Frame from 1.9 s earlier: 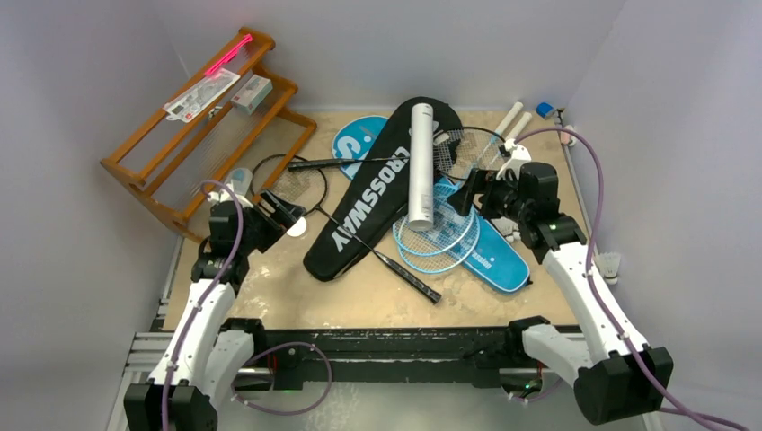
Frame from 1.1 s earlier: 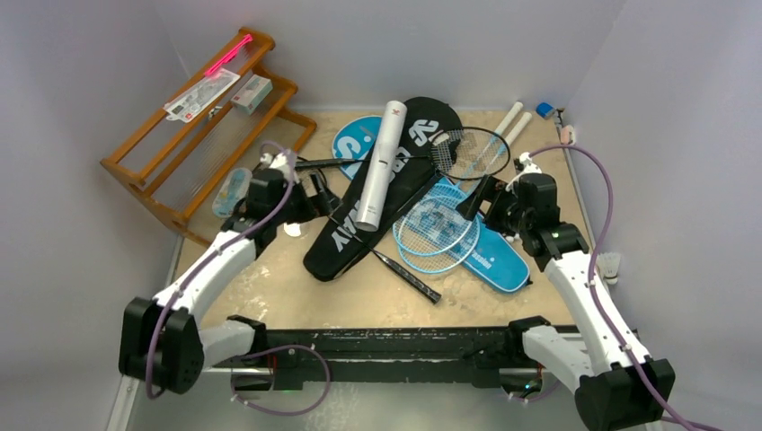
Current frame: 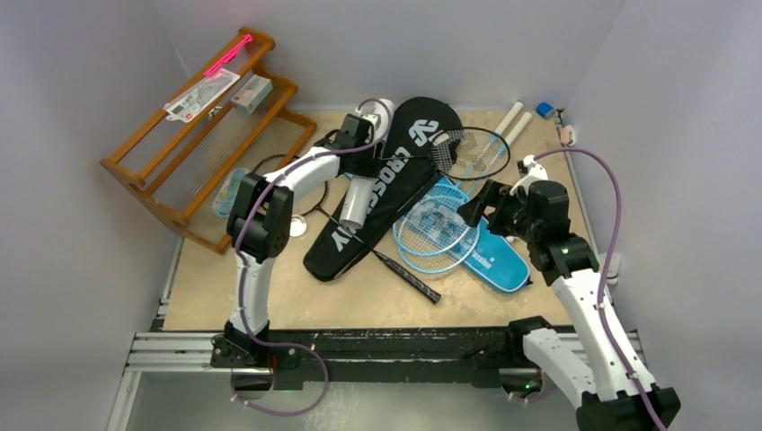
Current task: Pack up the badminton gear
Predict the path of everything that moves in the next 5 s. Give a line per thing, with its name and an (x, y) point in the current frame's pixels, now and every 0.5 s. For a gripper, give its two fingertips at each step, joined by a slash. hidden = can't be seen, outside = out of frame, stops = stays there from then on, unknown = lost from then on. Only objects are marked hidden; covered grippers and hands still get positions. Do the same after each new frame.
white shuttlecock tube: (367, 164) (351, 154) (358, 188) (371, 202) (386, 204) (386, 210) (368, 203) (355, 195) (357, 200) (360, 203) (359, 216)
robot's left gripper: (359, 170)/(378, 173) (345, 164)/(363, 167) (344, 199)/(360, 202) (366, 209)/(378, 217) (365, 198)/(376, 214) (379, 212)/(382, 243) (389, 196)/(395, 228) (373, 164)/(395, 189) (379, 181)/(394, 204) (382, 188)/(391, 204) (376, 201)/(386, 220)
robot's right gripper: (460, 208)/(487, 214) (443, 217)/(468, 221) (425, 219)/(448, 219) (428, 210)/(451, 208) (440, 208)/(466, 207) (448, 215)/(475, 215) (448, 216)/(475, 216) (454, 214)/(482, 215) (456, 213)/(484, 214) (453, 214)/(481, 215) (473, 215)/(502, 226)

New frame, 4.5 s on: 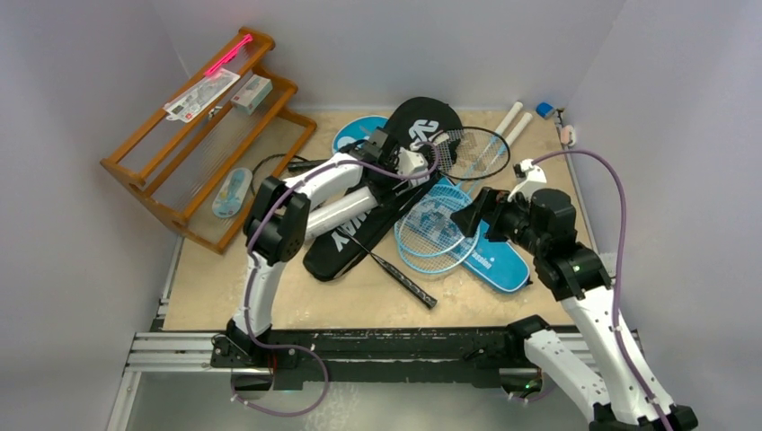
white shuttlecock tube: (360, 202) (359, 215) (358, 228) (358, 238) (359, 239) (361, 239) (366, 237) (382, 230) (390, 227) (394, 226) (396, 227)
white shuttlecock: hidden hidden hidden (521, 221) (525, 214) (529, 206) (535, 181) (484, 151) (461, 158) (447, 174) (433, 187)
robot's left gripper: (383, 187)/(391, 203) (376, 199)/(386, 218) (377, 208)/(388, 230) (378, 215)/(389, 236) (380, 216)/(390, 236) (380, 216)/(391, 237) (384, 217)/(394, 238) (400, 211)/(407, 233) (406, 210)/(411, 234) (412, 210)/(415, 235) (413, 213)/(415, 237)
robot's right gripper: (453, 214)/(482, 215) (472, 216)/(501, 227) (523, 190)/(545, 218) (533, 198)/(551, 223) (528, 207)/(537, 220) (531, 215)/(531, 215) (556, 181)/(556, 181) (487, 134)/(487, 134) (474, 142)/(474, 142) (455, 160)/(455, 160) (449, 167)/(458, 163)

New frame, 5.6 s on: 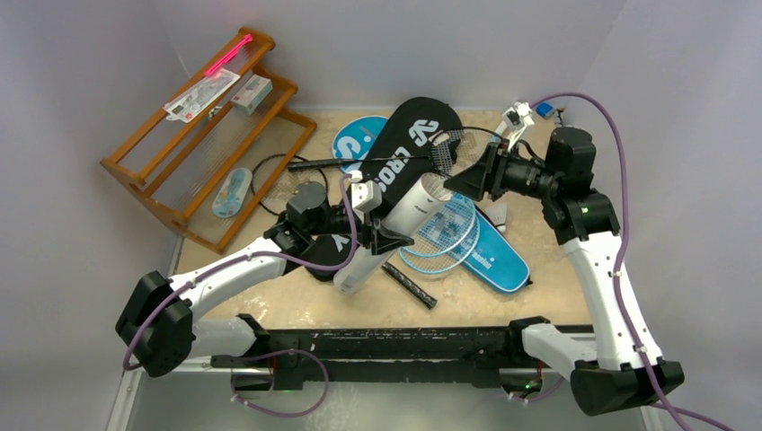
white shuttlecock tube: (393, 232) (393, 233) (389, 235) (380, 236) (377, 238) (377, 239) (376, 239) (376, 239) (378, 239) stops
white shuttlecock: (432, 189) (428, 193) (413, 195) (398, 198) (396, 200) (396, 201) (396, 201) (398, 202) (402, 204) (407, 202) (408, 204)
white shuttlecock: (498, 217) (498, 217) (498, 217) (498, 217) (498, 217) (498, 217) (499, 219) (504, 205) (490, 149) (445, 171) (417, 188)
robot's left gripper: (412, 216)/(414, 240) (410, 217)/(413, 242) (402, 215)/(407, 240) (389, 217)/(396, 243) (388, 219)/(395, 244) (388, 220)/(394, 245) (388, 220)/(394, 245) (388, 221)/(394, 247) (390, 222)/(396, 248) (394, 222)/(399, 247) (396, 222)/(401, 247)
robot's right gripper: (445, 181)/(455, 177) (443, 179)/(459, 173) (444, 173)/(461, 167) (476, 186)/(506, 199) (496, 192)/(525, 209) (493, 192)/(515, 206) (498, 206)/(511, 213) (517, 199)/(517, 199) (507, 136)/(507, 136) (451, 149)/(451, 149) (420, 168)/(420, 168)

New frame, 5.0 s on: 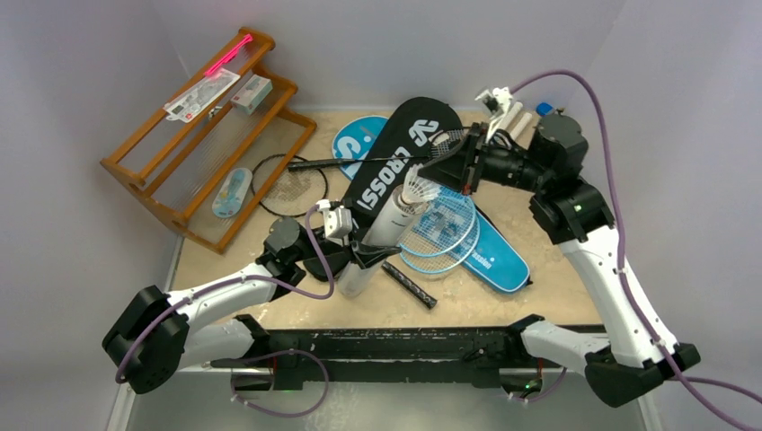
white shuttlecock tube: (383, 239) (383, 240) (382, 240) (379, 239) (359, 234) (355, 238) (355, 239) (354, 239) (347, 235) (306, 221) (281, 215)
white shuttlecock: (417, 188) (411, 201) (411, 202) (406, 199) (380, 183) (377, 183) (376, 185) (376, 185) (370, 174) (314, 147) (282, 136)
blue racket cover: (426, 200) (426, 200) (426, 200) (426, 200) (426, 200) (426, 200) (405, 186) (391, 183) (396, 188) stops
blue racket with white grip: (454, 195) (454, 195) (454, 195) (454, 195) (454, 195) (454, 195) (443, 189) (432, 188) stops
blue racket with white grip: (458, 207) (458, 207) (458, 207) (458, 207) (458, 207) (458, 207) (445, 198) (432, 198) stops
black badminton racket: (337, 226) (337, 226) (337, 226) (337, 226) (337, 226) (337, 226) (327, 221) (316, 214) stops
robot's left gripper: (396, 222)/(401, 247) (397, 223)/(401, 248) (397, 224)/(401, 249) (396, 224)/(401, 249) (366, 210)/(378, 233) (363, 214)/(376, 234) (363, 215)/(375, 237) (362, 215)/(375, 237) (354, 207)/(370, 226) (305, 191)/(328, 202) (261, 183)/(289, 189)
robot's right gripper: (419, 169)/(420, 168) (416, 178)/(429, 166) (416, 196)/(429, 185) (425, 192)/(444, 181) (470, 211)/(499, 220) (515, 249)/(538, 275) (484, 234)/(499, 254) (428, 220)/(444, 232) (452, 220)/(481, 235) (419, 232)/(444, 237) (440, 227)/(470, 234)

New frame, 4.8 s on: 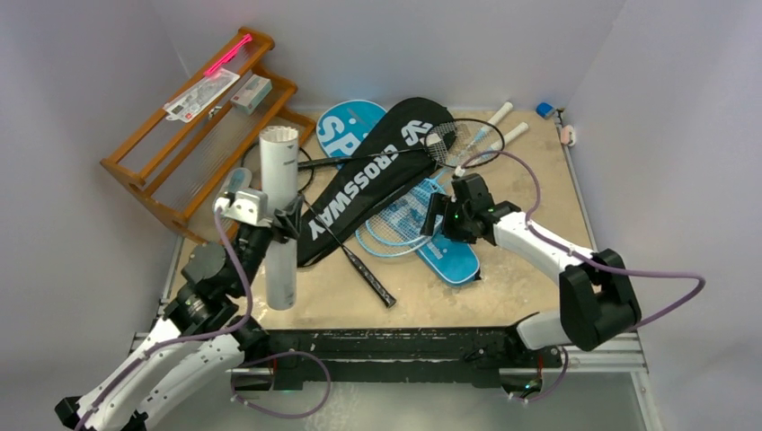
white shuttlecock tube: (280, 217) (283, 212) (305, 205) (320, 201) (326, 204) (335, 207) (337, 207) (338, 207) (336, 212) (331, 220) (342, 237)
white shuttlecock: (279, 138) (286, 133) (313, 125) (332, 120) (343, 125) (357, 129) (357, 129) (357, 129) (357, 135) (355, 145) (387, 187)
white shuttlecock: hidden hidden hidden (608, 267) hidden hidden hidden hidden hidden hidden (475, 150)
robot's left gripper: (275, 185)/(302, 193) (278, 179)/(306, 188) (317, 180)/(342, 189) (316, 164)/(342, 174) (326, 172)/(350, 184) (338, 173)/(361, 186) (342, 174)/(365, 186) (339, 176)/(361, 187) (340, 175)/(363, 188) (335, 187)/(356, 201) (362, 212)/(375, 236)
robot's right gripper: (423, 232)/(451, 237) (432, 246)/(460, 252) (426, 214)/(460, 217) (469, 195)/(500, 209) (560, 243)/(576, 267) (584, 254)/(599, 274) (600, 250)/(619, 273) (606, 249)/(623, 269) (613, 267)/(613, 267) (602, 234)/(602, 234) (517, 152)/(517, 152)

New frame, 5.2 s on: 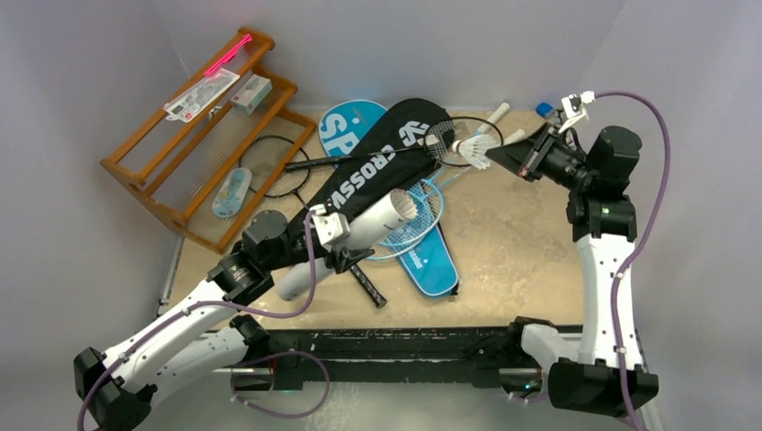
white shuttlecock tube: (346, 244) (342, 247) (339, 249) (339, 249) (339, 249) (339, 250) (339, 240) (291, 224) (272, 221) (266, 225) (274, 227)
white shuttlecock: (475, 150) (435, 193) (417, 214) (408, 218) (402, 220) (399, 222) (389, 203) (307, 145) (273, 132) (267, 135) (280, 137)
blue racket cover: (389, 193) (389, 193) (389, 193) (389, 193) (389, 193) (389, 193) (389, 193) (389, 193) (389, 193) (384, 194) (366, 194)
blue racket with white grip: (427, 189) (427, 189) (427, 189) (427, 189) (427, 189) (427, 189) (427, 189) (427, 189) (427, 189) (423, 188) (409, 182)
blue racket with white grip: (425, 202) (425, 202) (425, 202) (425, 202) (425, 202) (425, 202) (425, 202) (425, 202) (425, 202) (420, 204) (404, 205)
robot's left gripper: (365, 223)/(374, 249) (364, 230)/(370, 258) (362, 229)/(369, 257) (363, 230)/(370, 258) (364, 231)/(370, 259) (366, 233)/(371, 261) (361, 224)/(369, 252) (293, 189)/(318, 201) (263, 184)/(292, 188) (258, 188)/(287, 192) (267, 189)/(296, 194)
robot's right gripper: (489, 150)/(489, 150) (439, 190)/(439, 190) (431, 204)/(431, 204) (417, 214)/(418, 213) (398, 224)/(404, 218) (383, 230)/(392, 222) (401, 216)/(421, 200) (415, 217)/(444, 209) (417, 245)/(447, 241) (430, 264)/(433, 264) (381, 260)/(382, 259)

